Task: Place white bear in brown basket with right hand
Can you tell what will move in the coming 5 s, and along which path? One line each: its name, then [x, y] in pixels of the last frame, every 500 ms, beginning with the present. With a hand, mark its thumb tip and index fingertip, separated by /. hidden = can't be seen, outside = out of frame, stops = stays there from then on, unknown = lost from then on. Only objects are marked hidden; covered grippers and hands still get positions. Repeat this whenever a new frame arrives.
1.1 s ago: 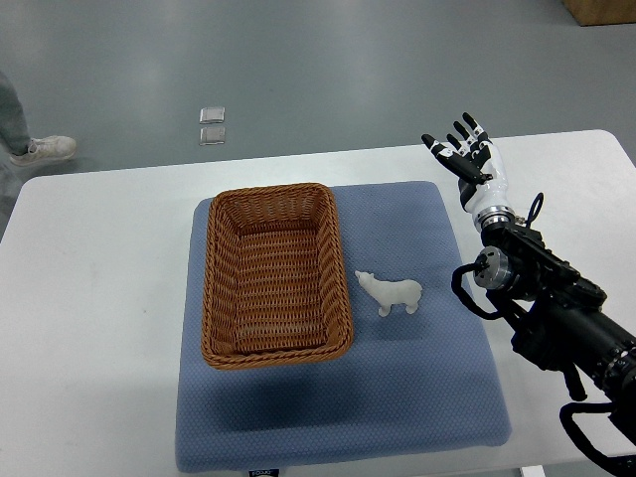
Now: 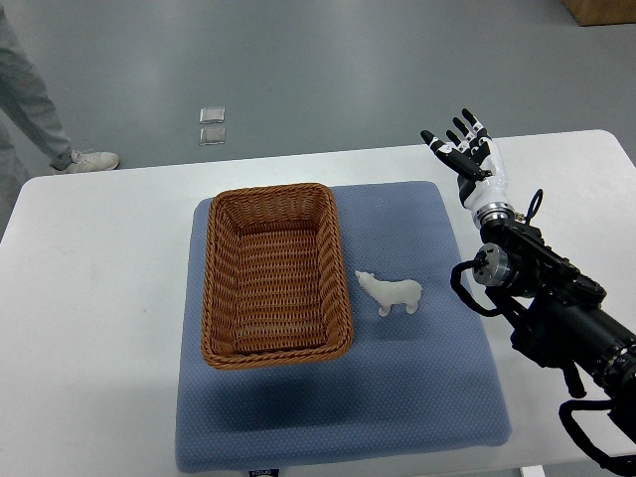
white and black robot hand: [422, 133]/[464, 110] [423, 133]/[464, 110] [416, 130]/[457, 102] [397, 123]/[436, 80] [368, 184]/[359, 114] [408, 251]/[352, 194] [427, 291]/[357, 246] [416, 307]/[354, 258] [407, 314]/[354, 262] [399, 318]/[350, 270] [393, 307]/[358, 275]

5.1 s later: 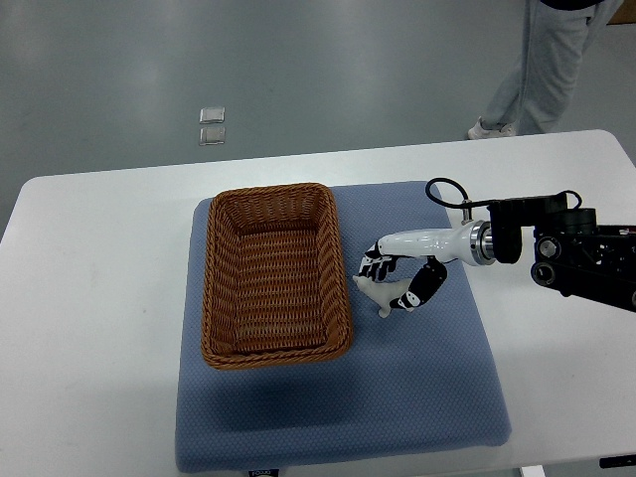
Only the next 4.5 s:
white toy bear: [388, 294] [385, 290] [338, 291] [292, 293] [245, 294] [250, 307] [253, 316] stops
white and black robot hand: [392, 304]/[361, 276] [390, 297]/[366, 276] [345, 299]/[319, 279] [299, 300]/[272, 281] [254, 302]/[225, 283] [261, 315]/[230, 296] [268, 309]/[228, 277] [282, 257]/[234, 195] [323, 147]/[326, 79] [398, 125]/[431, 89]

